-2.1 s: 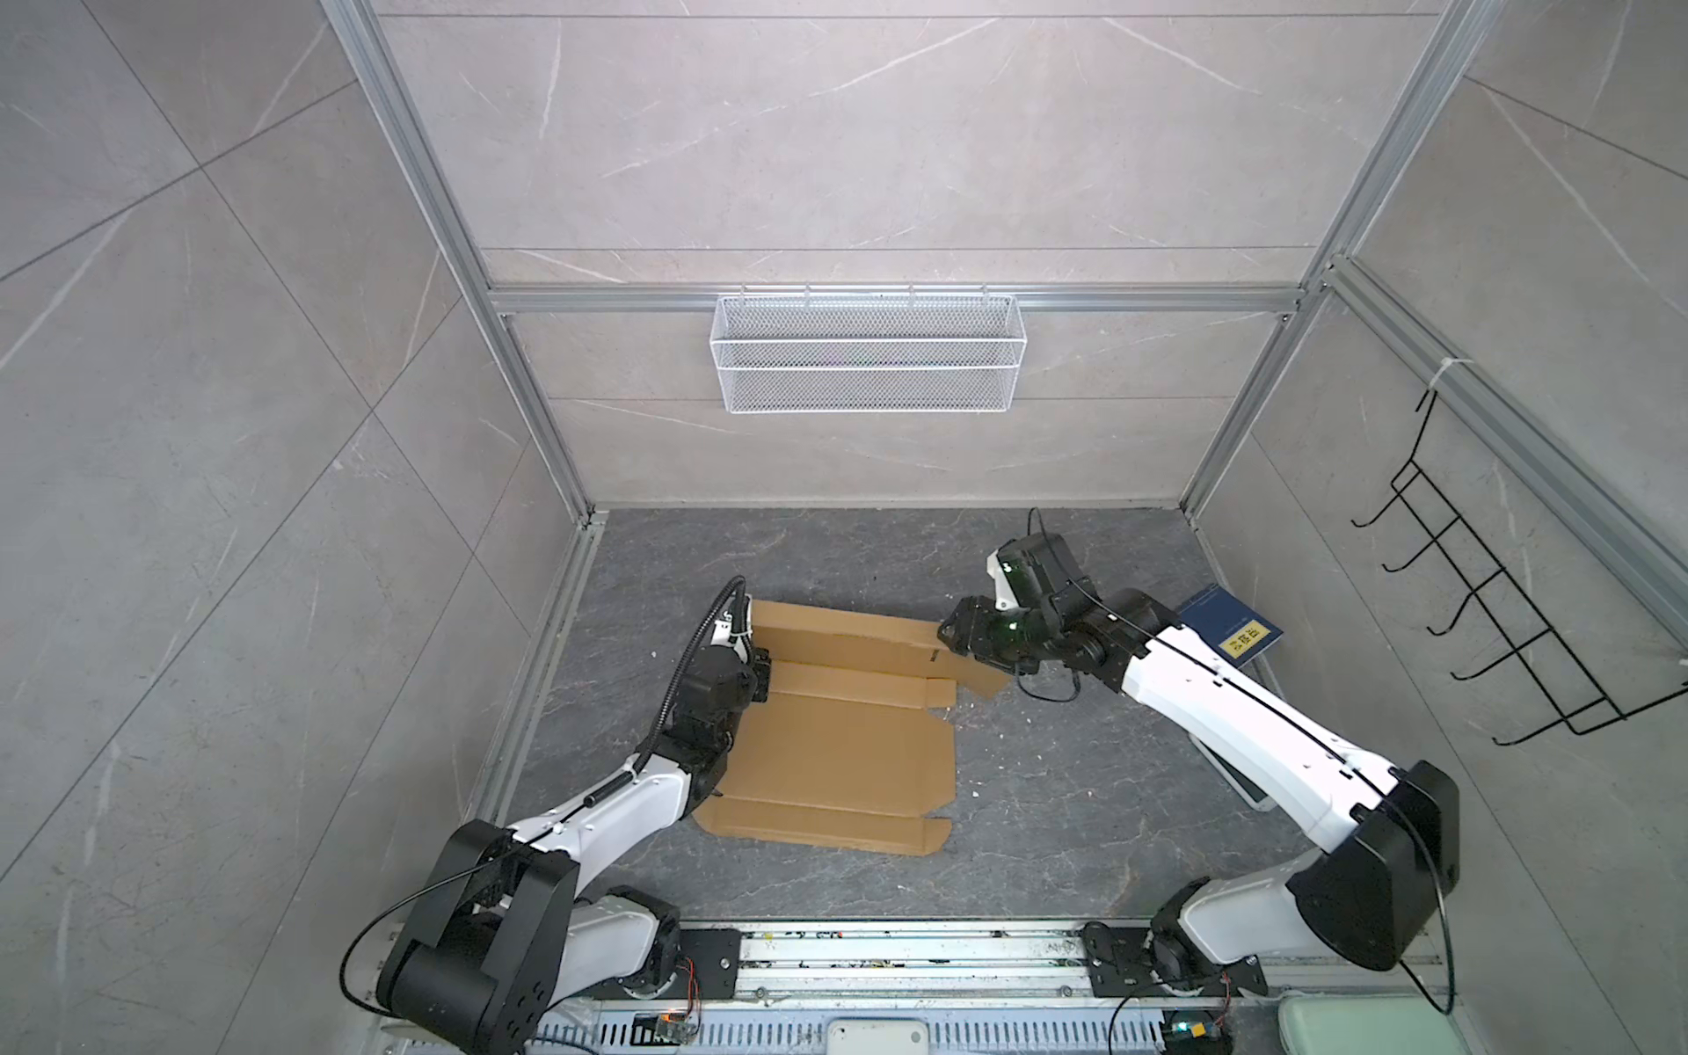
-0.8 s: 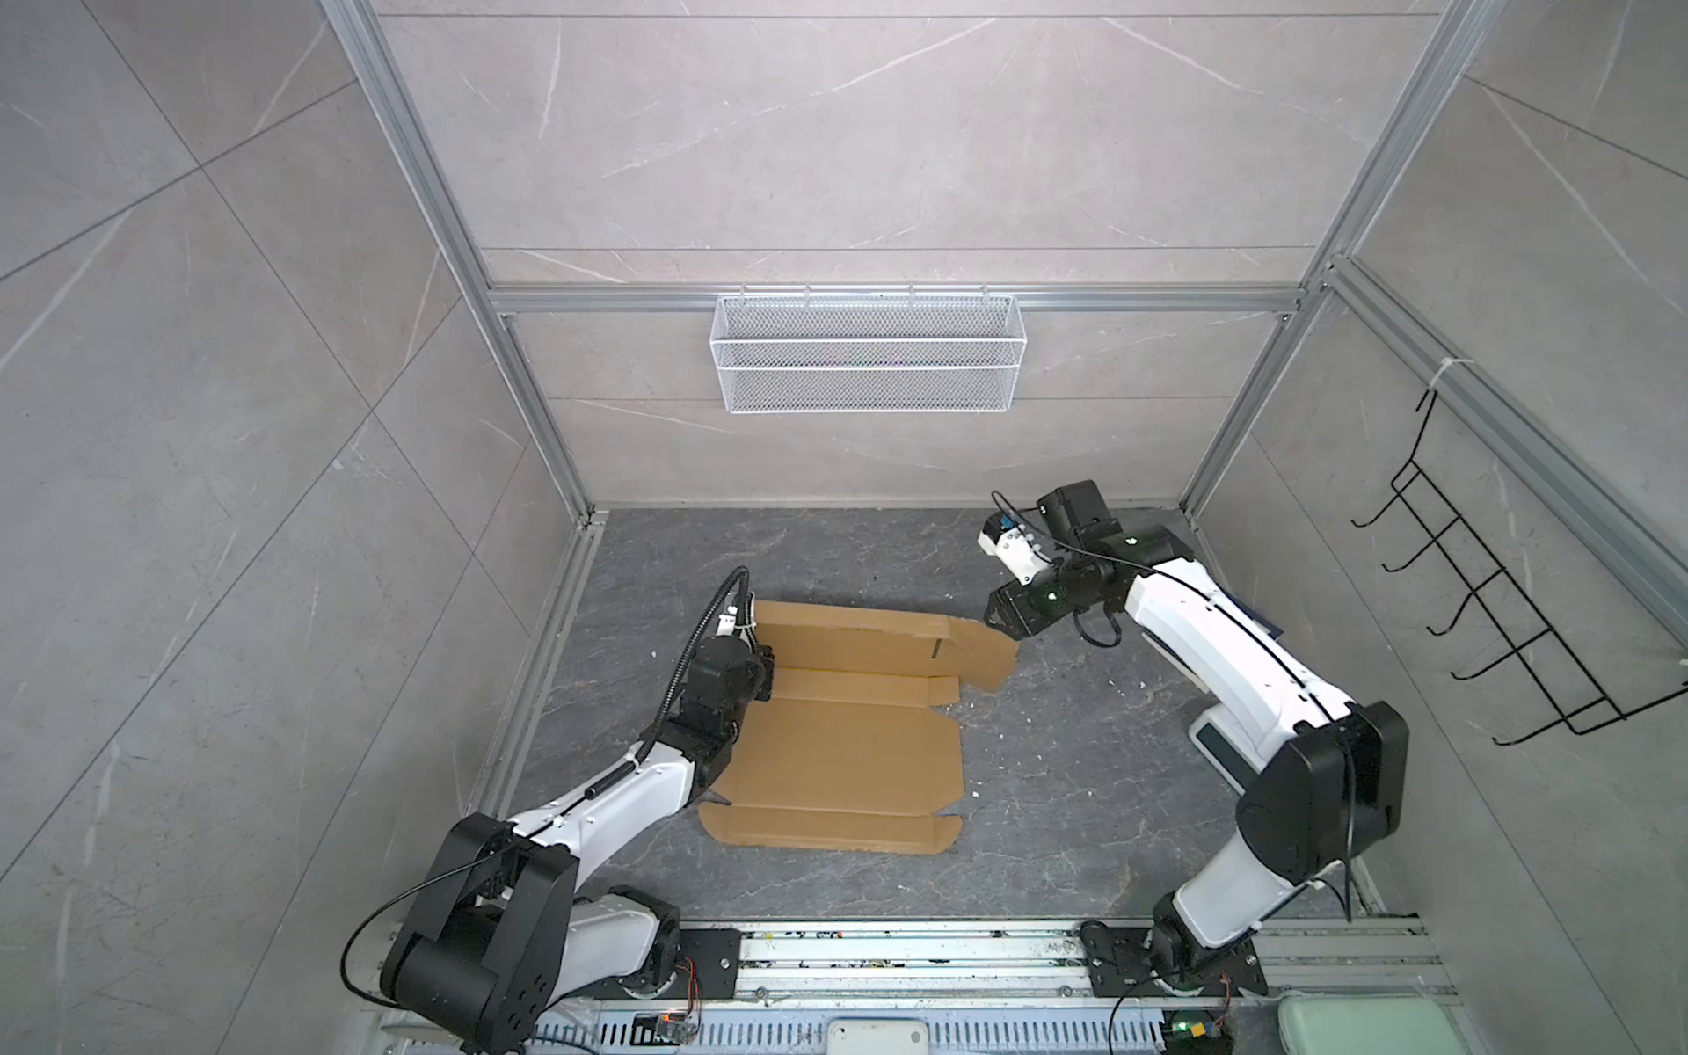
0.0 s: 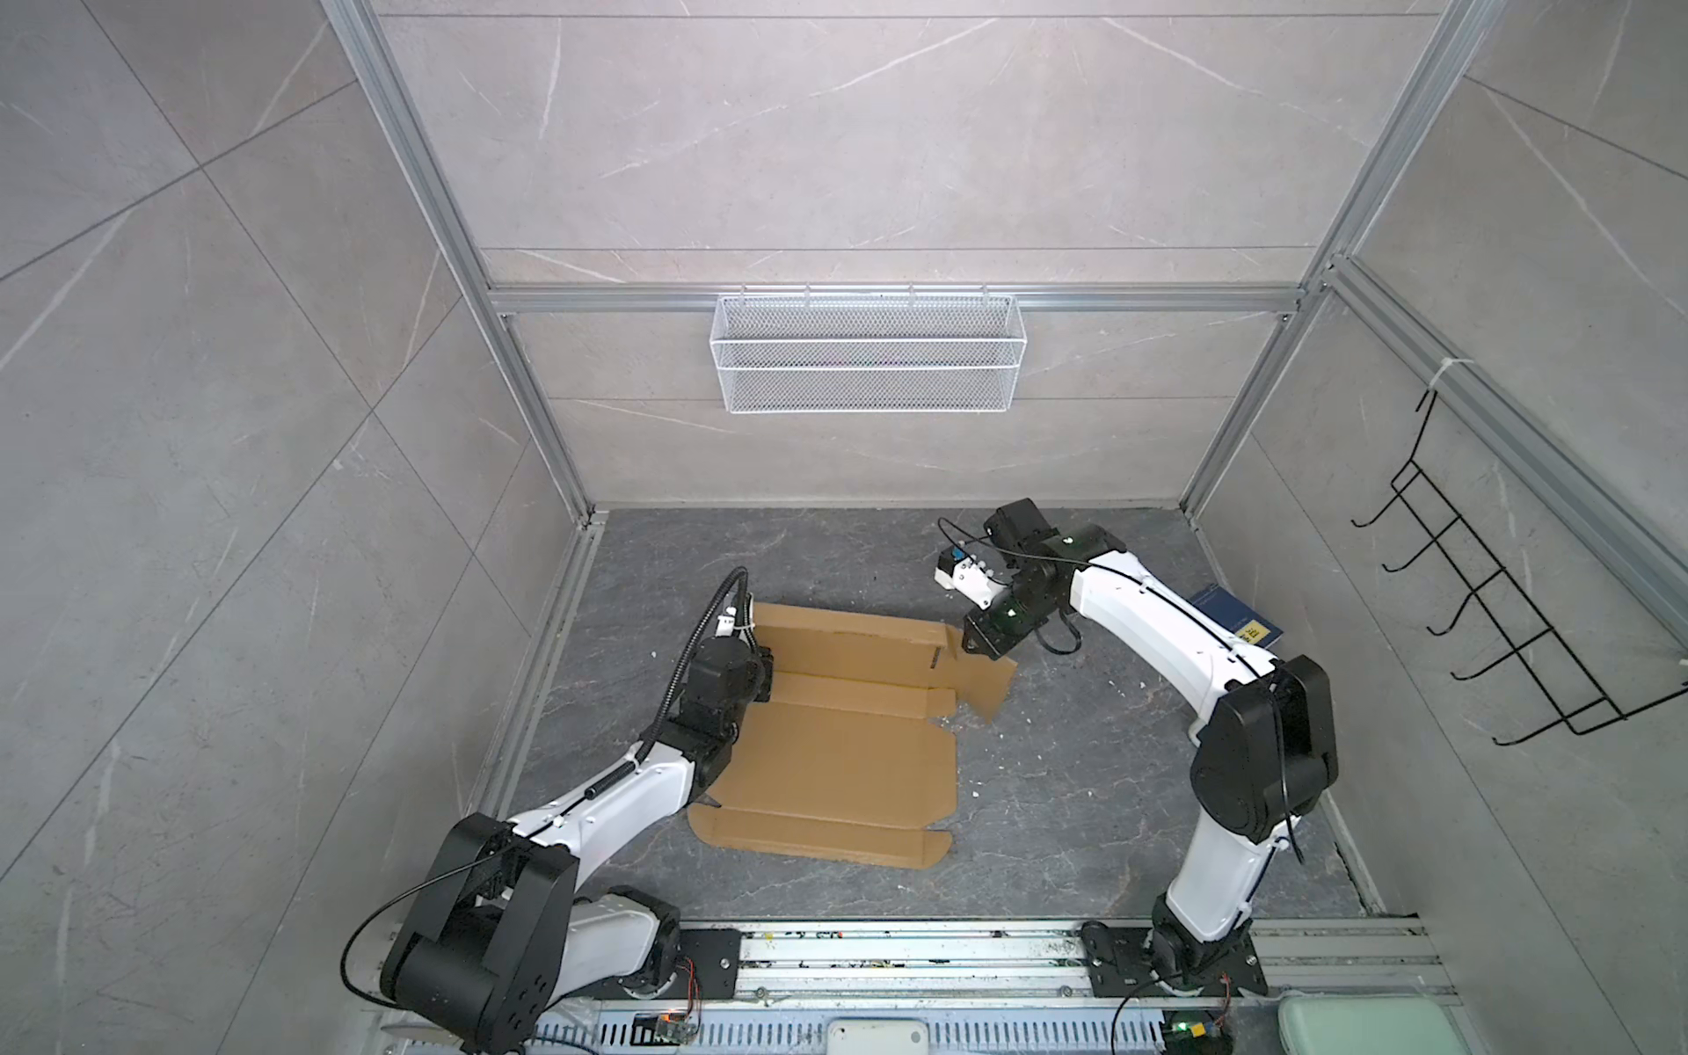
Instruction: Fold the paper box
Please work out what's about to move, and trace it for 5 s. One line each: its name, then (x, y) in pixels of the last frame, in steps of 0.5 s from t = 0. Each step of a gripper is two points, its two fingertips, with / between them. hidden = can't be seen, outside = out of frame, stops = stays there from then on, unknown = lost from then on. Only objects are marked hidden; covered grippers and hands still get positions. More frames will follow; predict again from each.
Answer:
right gripper: (963, 633)/(979, 654) (950, 639)/(964, 660) (938, 641)/(948, 662) (929, 642)/(939, 662) (924, 661)/(941, 676) (936, 660)/(955, 675) (962, 619)/(980, 638) (986, 604)/(1005, 622) (963, 665)/(971, 688) (915, 686)/(934, 707) (905, 646)/(926, 678)

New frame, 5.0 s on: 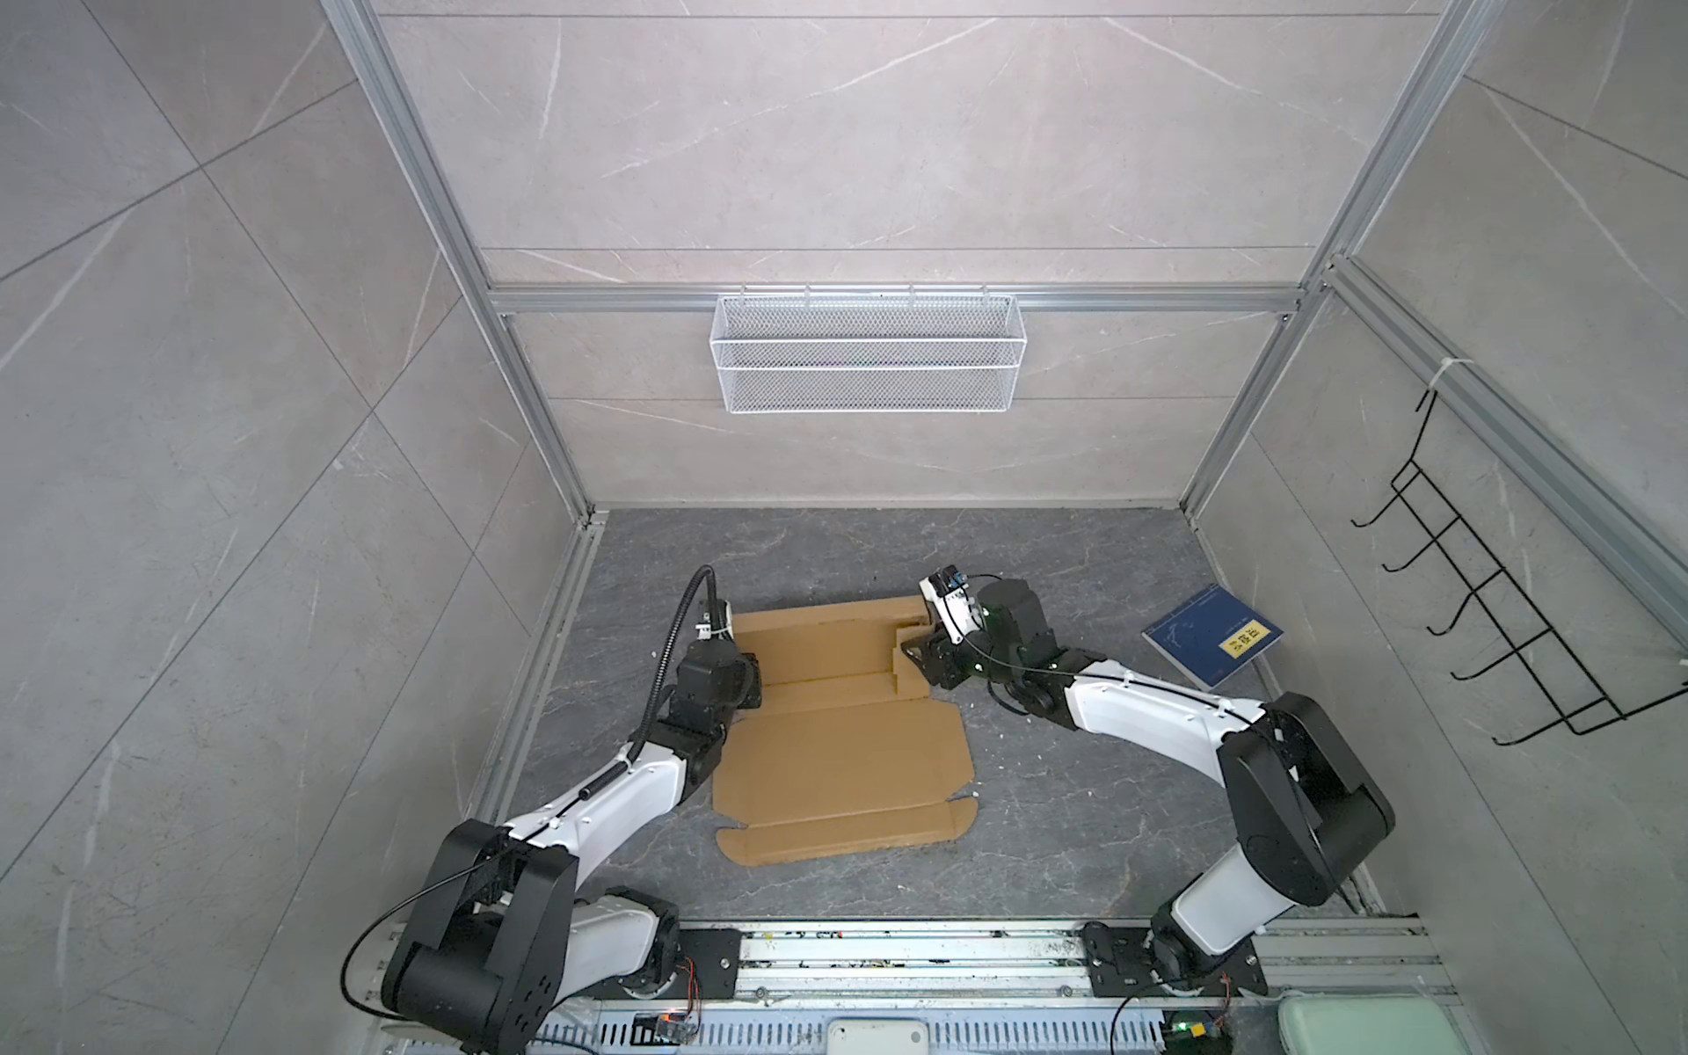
left gripper: (741, 670)/(754, 673) (744, 667)/(757, 670) (746, 670)/(760, 673) (750, 669)/(763, 671) (754, 668)/(767, 670) (754, 667)/(768, 670) (754, 667)/(768, 670) (754, 667)/(768, 670) (754, 667)/(768, 670) (754, 667)/(768, 670) (754, 630)/(768, 633)

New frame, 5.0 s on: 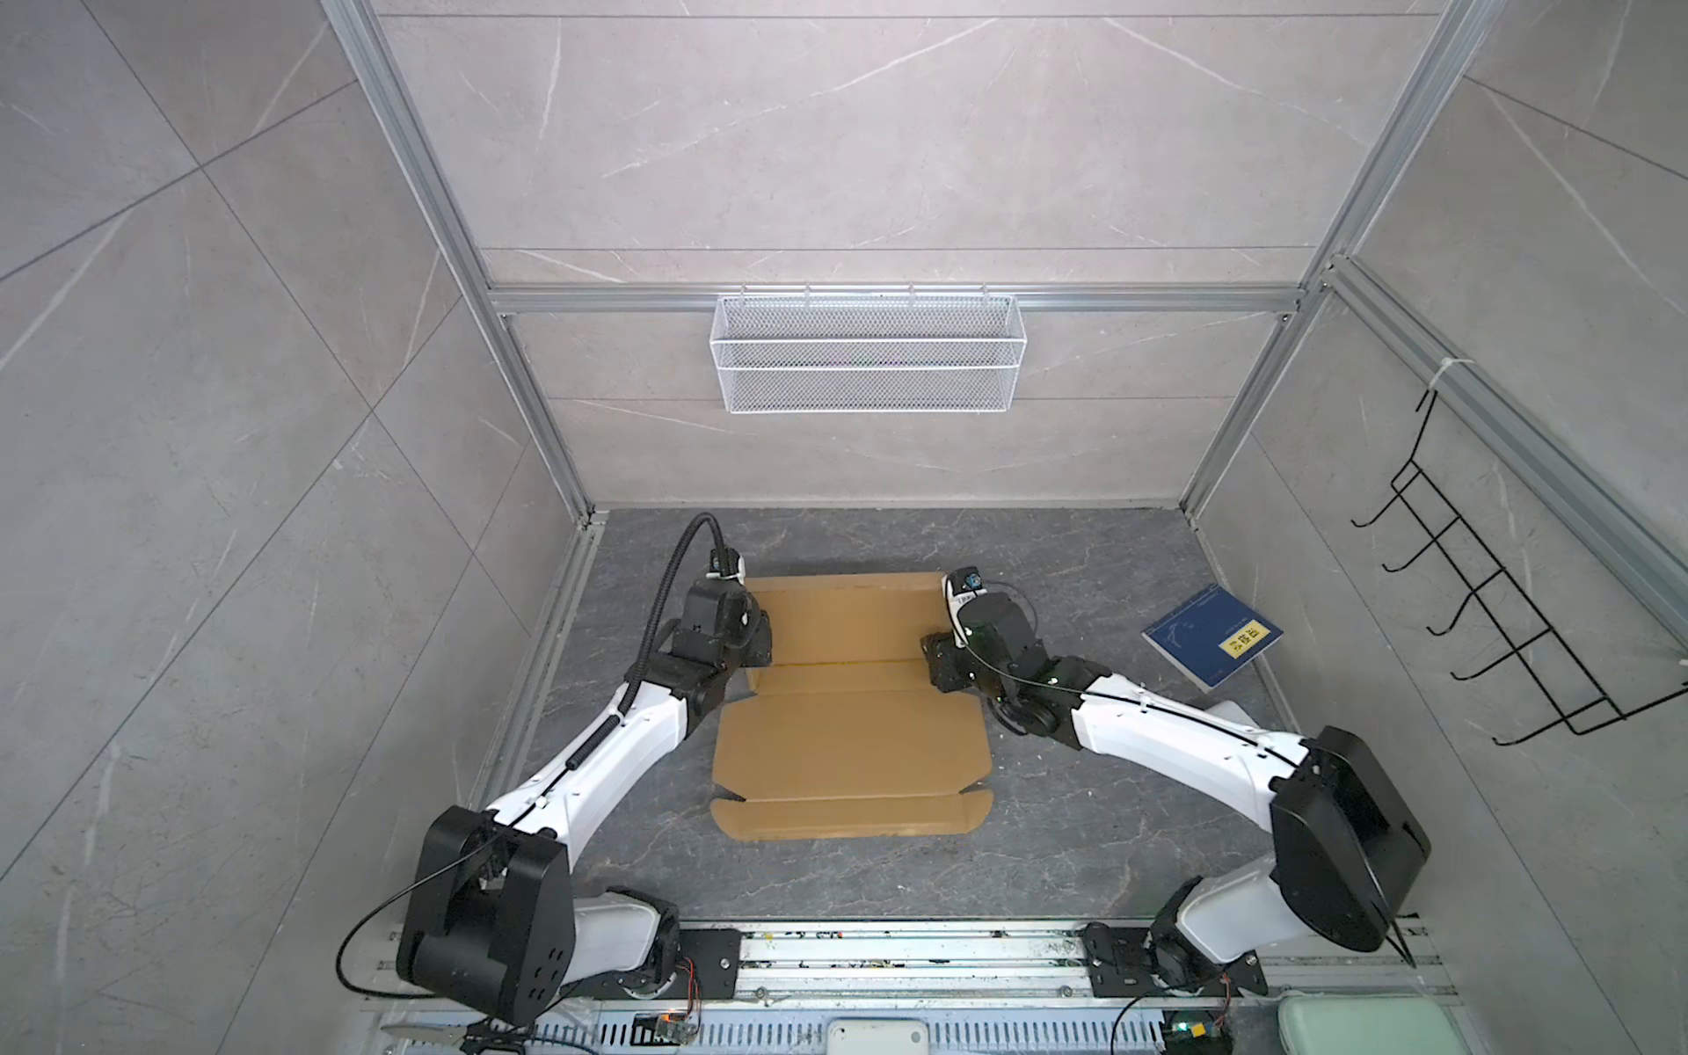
brown cardboard box: (849, 707) (847, 724) (834, 754) (841, 746) (854, 717) (868, 696) (868, 696) (868, 696) (868, 696) (868, 696) (897, 654)
left gripper: (754, 630)/(768, 633) (760, 637)/(774, 640) (762, 654)/(775, 657) (775, 654)/(789, 657) (786, 641)/(799, 644) (795, 607)/(811, 609) (778, 579)/(790, 563) (756, 576)/(764, 547) (728, 613)/(730, 577) stops
right gripper: (926, 641)/(939, 683) (936, 629)/(956, 664) (949, 607)/(971, 636) (939, 628)/(963, 651) (936, 630)/(963, 657) (939, 636)/(960, 662) (946, 637)/(963, 664) (942, 641)/(958, 667) (924, 648)/(940, 672) (920, 651)/(936, 675) (971, 646)/(979, 670)

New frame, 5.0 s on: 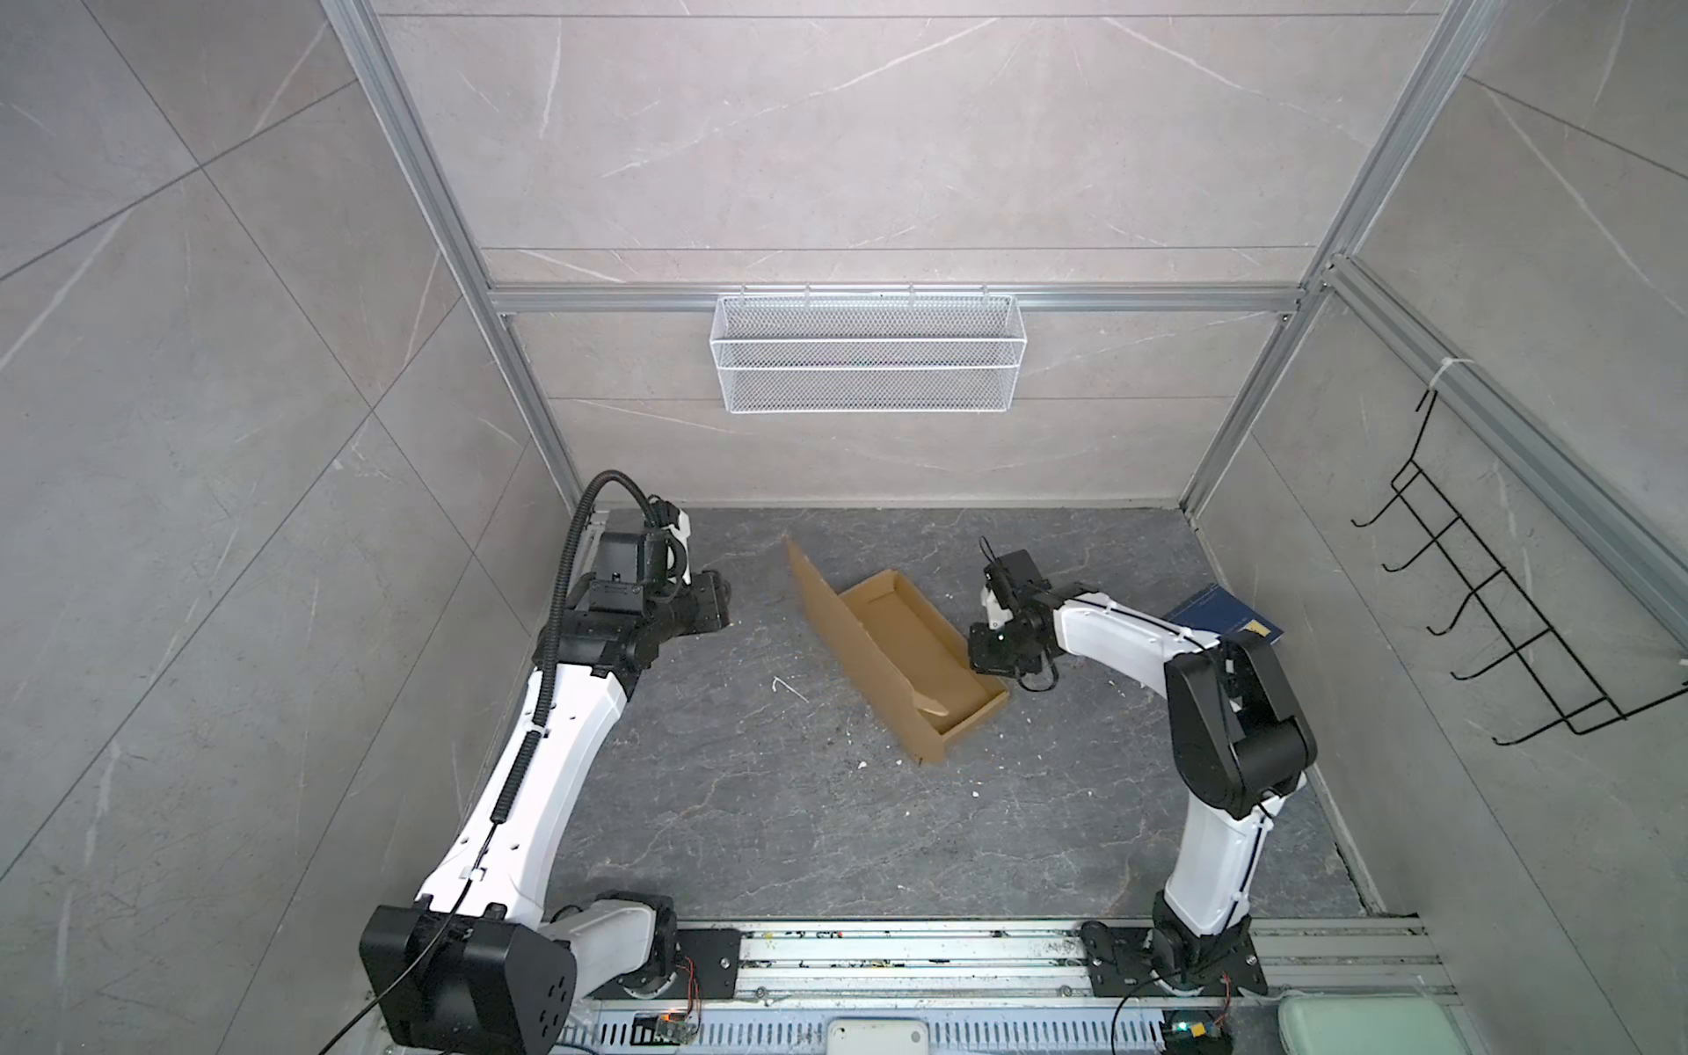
brown cardboard box: (897, 654) (934, 649) (889, 630) stops
left gripper: (725, 620)/(725, 583) (728, 628)/(728, 591) (728, 636)/(728, 599) (728, 678)/(723, 649) (775, 696)/(773, 667) (794, 702)/(797, 675) (799, 704)/(797, 678) (802, 709)/(801, 683) (782, 697)/(780, 663) (749, 620)/(751, 593) (757, 613)/(769, 586)
right gripper: (971, 646)/(979, 670) (992, 709)/(1005, 731) (876, 738)/(891, 760) (957, 633)/(973, 657) (971, 657)/(984, 683) (971, 659)/(981, 686) (960, 667)/(965, 694) (958, 672)/(963, 699) (977, 643)/(987, 674) (996, 574)/(1016, 606) (973, 575)/(1003, 601)

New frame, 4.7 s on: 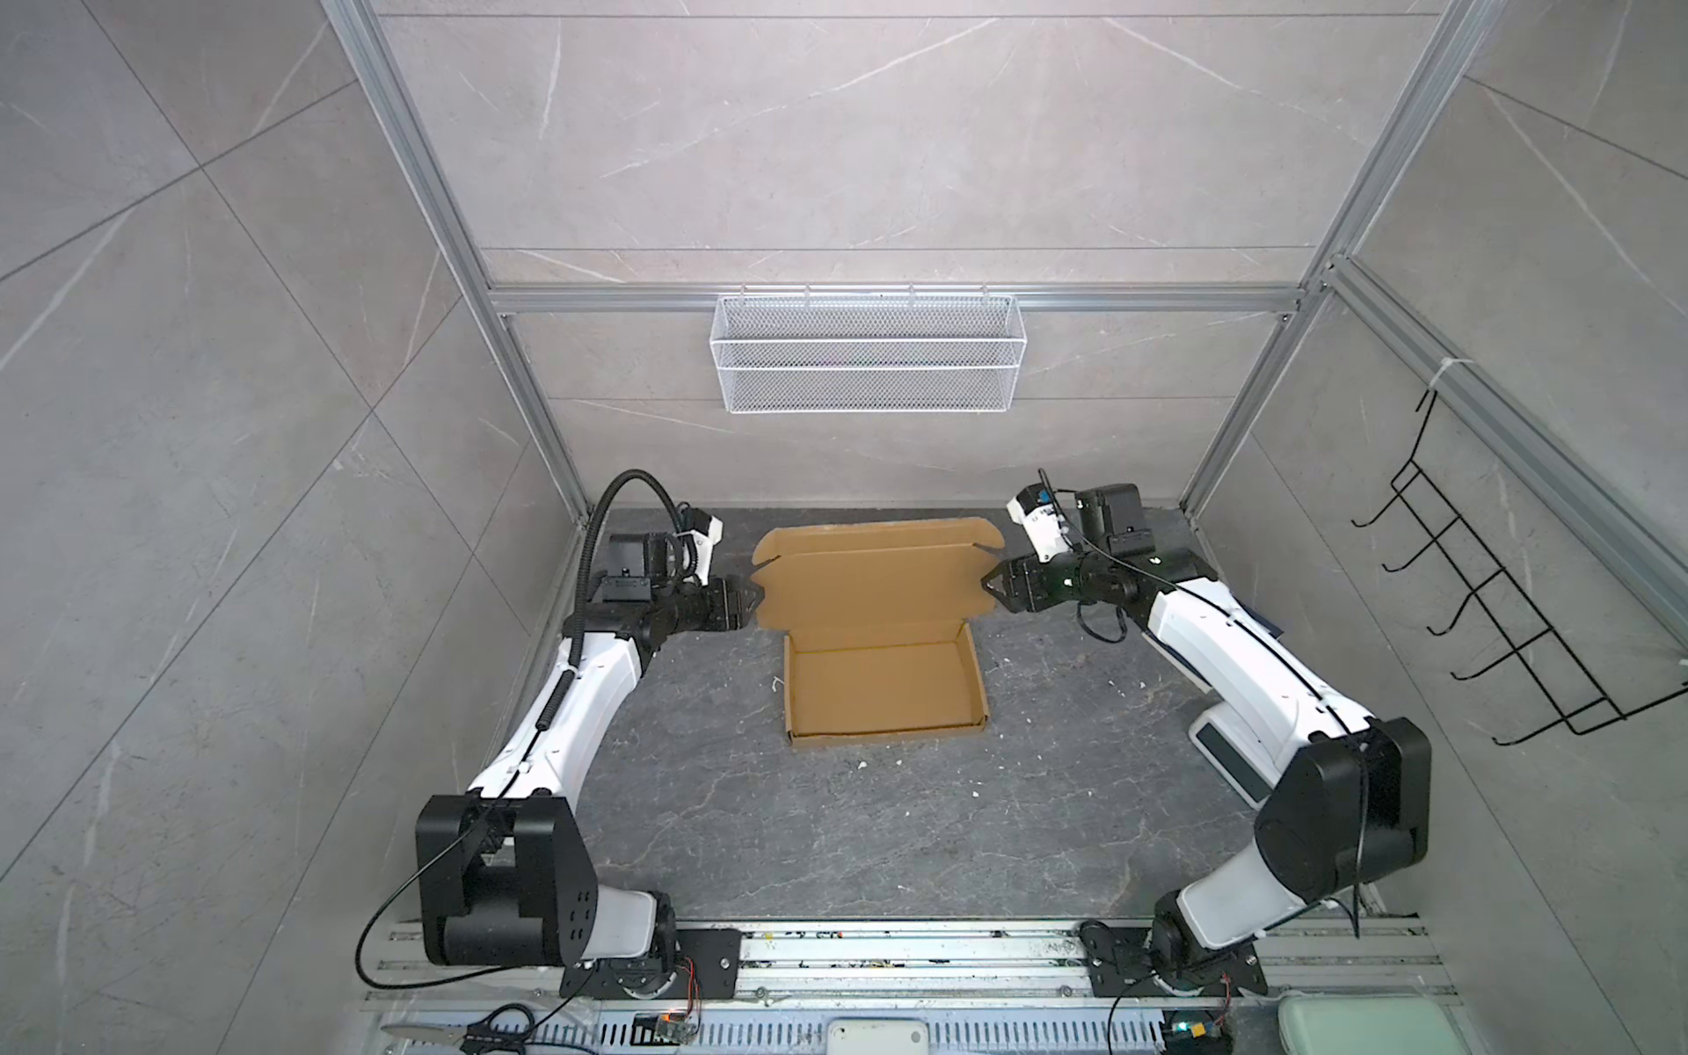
left gripper: (757, 615)/(762, 588) (757, 611)/(774, 585) (756, 610)/(780, 582) (756, 615)/(778, 584) (762, 623)/(778, 592) (766, 630)/(778, 595) (768, 633)/(778, 596) (772, 641)/(781, 604) stops
right gripper: (981, 580)/(1008, 607) (968, 572)/(999, 597) (962, 573)/(995, 597) (966, 584)/(996, 610) (963, 589)/(987, 621) (960, 595)/(981, 633) (969, 596)/(985, 636) (967, 607)/(976, 645) (959, 614)/(963, 651) stops

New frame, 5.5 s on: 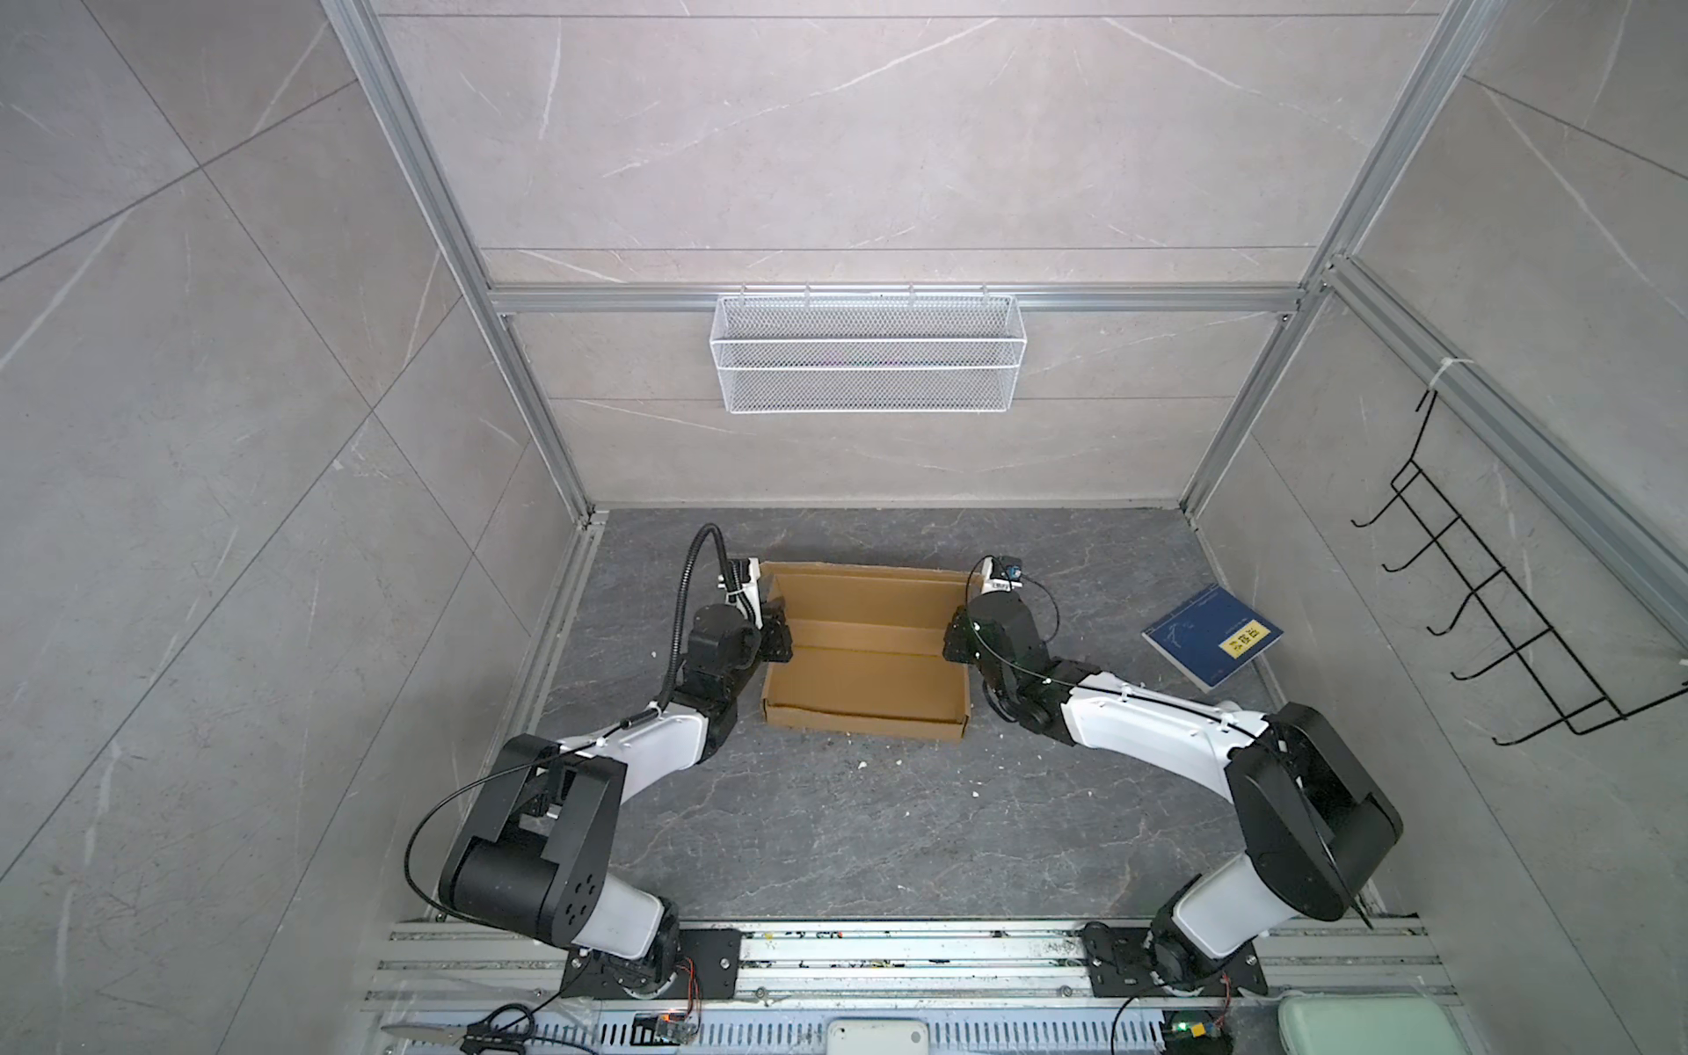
brown cardboard box: (868, 649) (868, 659) (868, 659) (868, 674) (870, 685) (874, 690) (876, 696) (885, 691) stops
left gripper: (783, 651)/(781, 609) (781, 667)/(781, 620) (783, 681)/(781, 630) (783, 692)/(780, 639) (781, 706)/(779, 653) (782, 711)/(782, 658) (783, 718)/(783, 663) (781, 729)/(783, 674) (763, 724)/(763, 675) (742, 658)/(738, 623) (760, 578)/(770, 551)
right gripper: (952, 620)/(949, 657) (955, 630)/(952, 670) (953, 653)/(948, 691) (954, 673)/(952, 713) (948, 685)/(963, 727) (976, 687)/(1001, 729) (1011, 648)/(1040, 682) (972, 636)/(996, 657) (930, 655)/(947, 670) (924, 672)/(941, 686) (926, 680)/(939, 696)

